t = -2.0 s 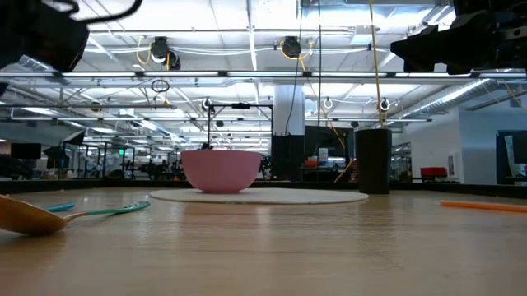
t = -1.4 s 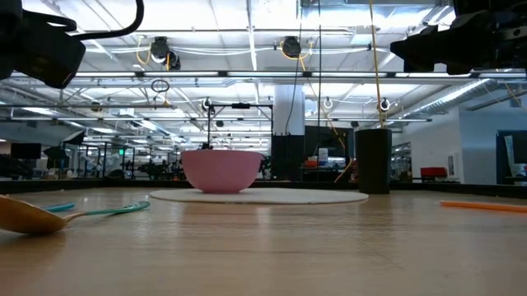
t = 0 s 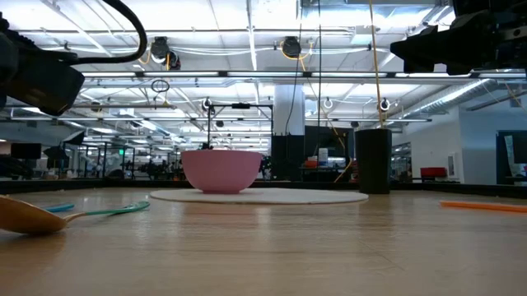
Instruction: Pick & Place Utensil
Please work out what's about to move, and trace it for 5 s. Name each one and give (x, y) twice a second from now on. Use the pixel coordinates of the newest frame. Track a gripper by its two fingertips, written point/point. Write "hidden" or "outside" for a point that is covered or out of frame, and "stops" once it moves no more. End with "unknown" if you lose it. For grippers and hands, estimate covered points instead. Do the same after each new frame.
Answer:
blue-handled fork: (25, 210) (25, 210) (26, 210) (27, 210) (40, 209) (47, 178) (54, 148) (147, 96) (216, 74) (241, 90) (227, 122)
robot's left gripper: outside outside outside outside outside (9, 188)/(9, 188) (81, 137)/(81, 137) (161, 69)/(161, 68) (220, 76)/(220, 76) (249, 86)/(249, 86) (232, 120)/(232, 119)

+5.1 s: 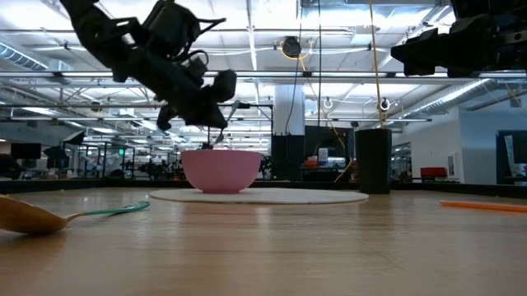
blue-handled fork: (223, 129) (219, 138) (219, 148) (220, 158) (222, 165) stops
robot's left gripper: (227, 125)/(228, 124) (223, 132)/(224, 132) (225, 144)/(226, 143) (224, 144)/(227, 143) (223, 145)/(226, 143) (224, 144)/(225, 144) (236, 125)/(237, 125) (216, 113)/(217, 112) (179, 100)/(179, 99) (132, 83)/(132, 82) (115, 121)/(116, 119)

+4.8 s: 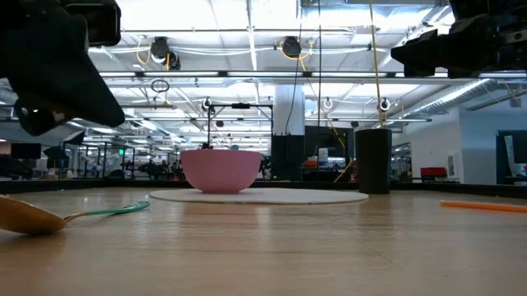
gold spoon with green handle: (61, 215) (61, 215) (61, 215) (61, 215) (61, 215) (61, 215) (61, 215) (69, 214) (81, 212) (85, 212) (80, 213)
robot's left gripper: (122, 115)/(122, 112) (122, 120)/(123, 119) (106, 28)/(101, 20) (102, 88)/(97, 81) (132, 134)/(139, 120) (98, 179)/(120, 166) (85, 219)/(100, 216) (95, 218)/(96, 218) (129, 212)/(128, 214) (100, 233)/(99, 234) (77, 237)/(75, 237)

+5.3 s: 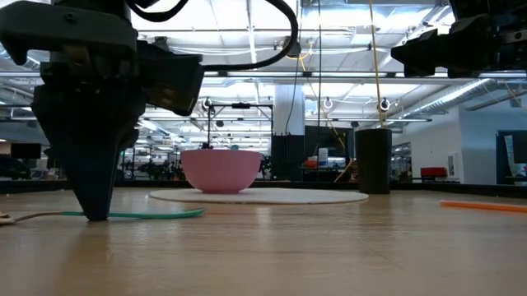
gold spoon with green handle: (71, 215) (72, 215) (84, 211) (96, 208) (103, 206) (104, 205) (107, 199) (110, 187) (150, 159) (183, 110) (212, 79)
robot's left gripper: (52, 240)/(48, 241) (100, 232)/(99, 233) (147, 210)/(147, 210) (148, 177)/(148, 177) (129, 189)/(131, 190) (107, 221)/(107, 223) (103, 226)/(103, 226) (117, 195)/(117, 195) (156, 160)/(156, 160) (198, 97)/(198, 97) (211, 80)/(211, 80)

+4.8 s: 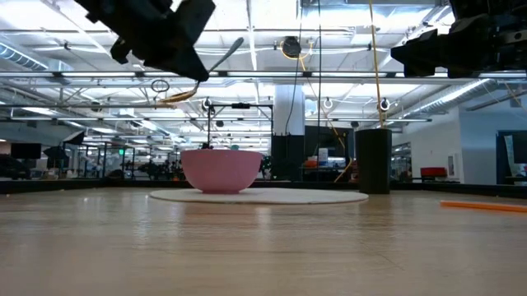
gold spoon with green handle: (200, 78) (231, 81) (239, 98) (232, 117) (225, 137) (221, 150) (220, 152) (220, 154) (219, 161) stops
robot's left gripper: (206, 77)/(206, 77) (234, 81)/(234, 81) (244, 95)/(244, 95) (223, 111)/(223, 111) (228, 129)/(228, 129) (226, 143)/(227, 143) (223, 152)/(224, 151) (223, 152)/(224, 151) (223, 152)/(224, 151) (220, 153)/(227, 150) (230, 137)/(236, 134)

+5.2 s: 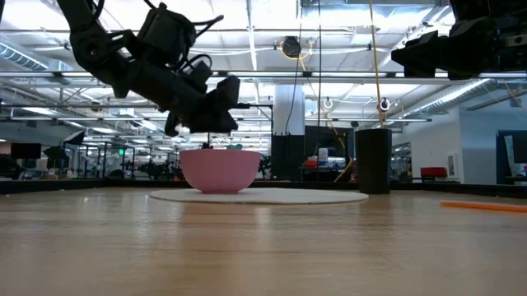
robot's left gripper: (232, 130)/(238, 127) (223, 80)/(227, 79) (166, 73)/(166, 72) (159, 52)/(156, 50) (160, 49)/(156, 47) (161, 41)/(157, 38) (162, 26)/(160, 22) (164, 32)/(162, 27) (164, 36)/(163, 32) stops
robot's right gripper: (404, 57)/(392, 60) (401, 57)/(390, 60) (387, 51)/(380, 55) (353, 45)/(353, 48) (360, 95)/(364, 96) (372, 114)/(378, 116) (374, 129)/(380, 131) (375, 124)/(383, 126) (379, 133)/(385, 135) (376, 136)/(382, 138) (379, 140)/(385, 142)

